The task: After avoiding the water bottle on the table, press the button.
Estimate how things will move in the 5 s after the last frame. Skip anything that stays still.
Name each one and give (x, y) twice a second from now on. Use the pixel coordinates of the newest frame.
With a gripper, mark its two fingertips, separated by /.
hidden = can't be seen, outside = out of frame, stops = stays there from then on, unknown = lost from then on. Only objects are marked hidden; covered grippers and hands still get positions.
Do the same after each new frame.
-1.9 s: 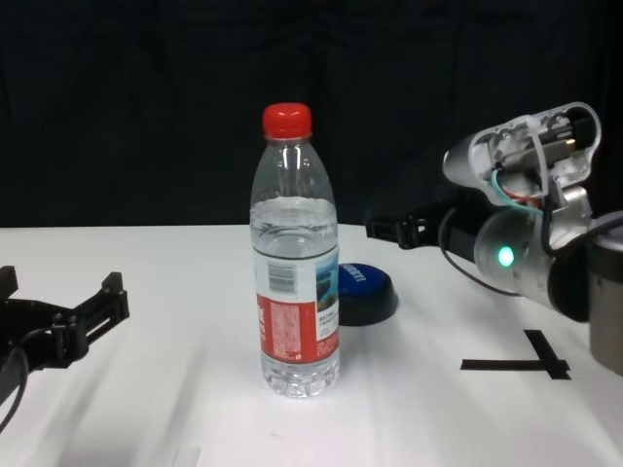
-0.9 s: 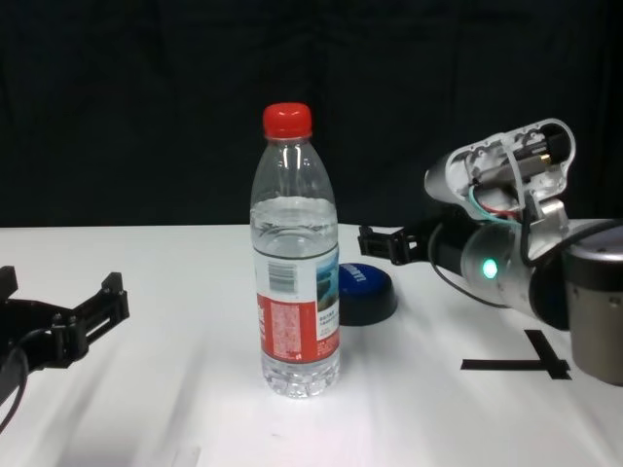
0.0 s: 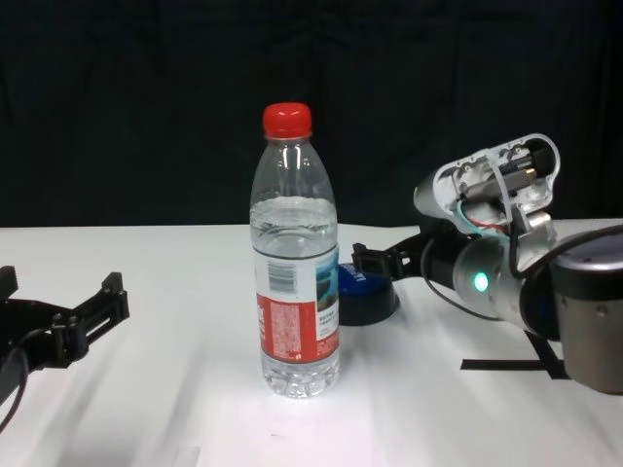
robot's right gripper: (352, 237)/(415, 216) (351, 249)/(413, 227) (350, 253)/(413, 231) (356, 232)/(419, 211) (365, 204)/(430, 185) (377, 186)/(445, 169) (393, 179)/(465, 164) (410, 183)/(485, 169) (424, 187)/(501, 174) (436, 189)/(515, 177) (448, 192)/(530, 180)

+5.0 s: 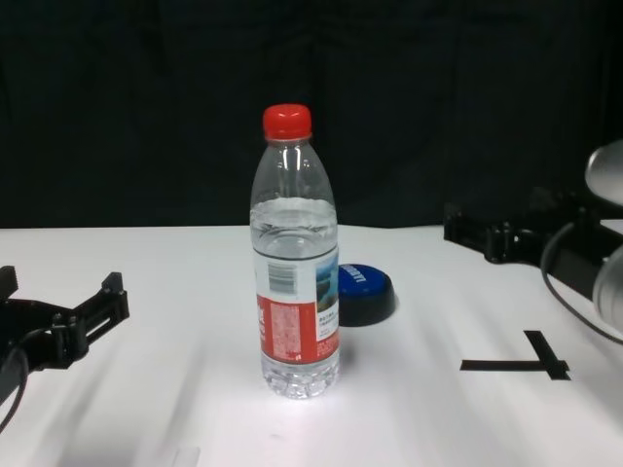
robot's right gripper: (448, 192)/(530, 180) (457, 201)/(541, 189) (462, 216)/(548, 204) (471, 225)/(559, 213) (471, 231)/(560, 218) (446, 238)/(535, 223) (418, 248)/(506, 231) (408, 260)/(496, 241) (411, 265)/(499, 246) stops

